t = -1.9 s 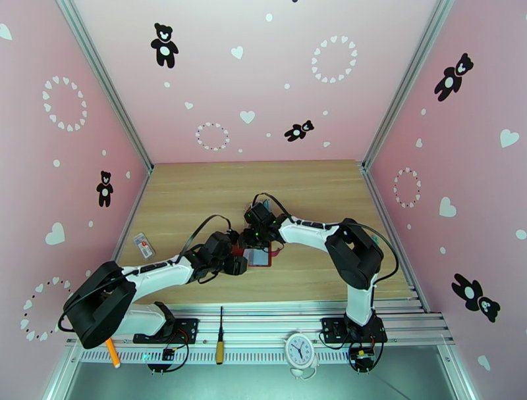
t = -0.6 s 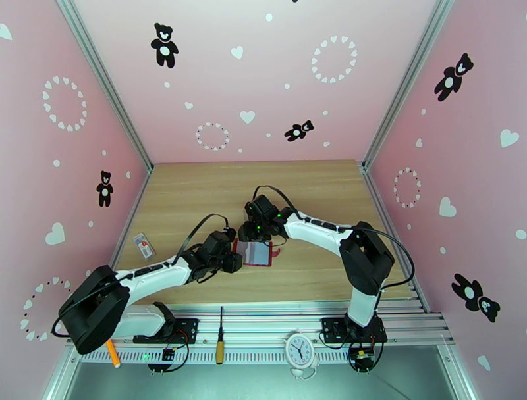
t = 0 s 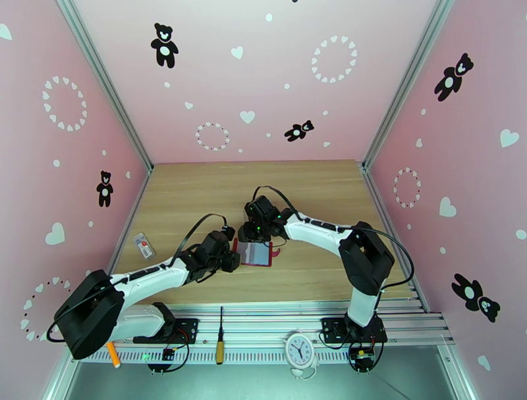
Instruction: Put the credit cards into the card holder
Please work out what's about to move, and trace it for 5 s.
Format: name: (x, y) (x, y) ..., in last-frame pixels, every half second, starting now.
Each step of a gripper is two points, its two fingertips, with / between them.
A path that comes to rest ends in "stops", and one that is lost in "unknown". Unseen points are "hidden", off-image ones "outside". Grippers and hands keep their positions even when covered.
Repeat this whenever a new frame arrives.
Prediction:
left gripper: (240, 257)/(239, 262) (240, 258)/(240, 263) (246, 242)/(245, 248) (246, 220)/(245, 225) (247, 212)/(247, 217) stops
right gripper: (240, 238)/(241, 242) (244, 239)/(245, 243) (253, 226)/(254, 235) (263, 221)/(264, 232) (268, 214)/(270, 226) (271, 206)/(273, 218) (267, 205)/(269, 217) (264, 204)/(266, 215) stops

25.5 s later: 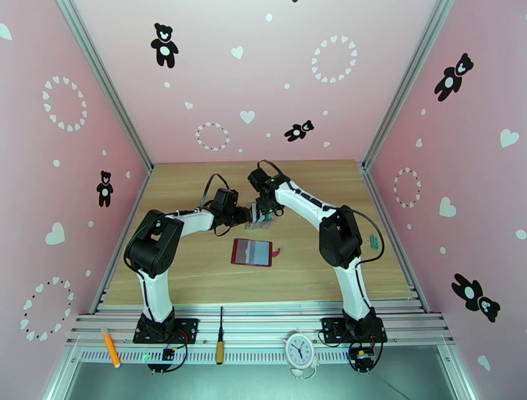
right gripper: (261, 206)/(263, 215) (262, 202)/(264, 210) (262, 201)/(264, 209) (262, 202)/(264, 209) (262, 202)/(264, 209) (262, 203)/(264, 209) (262, 205)/(264, 210) (262, 207)/(263, 210) (262, 204)/(264, 207) (265, 204)/(267, 207) (273, 211)/(273, 214)

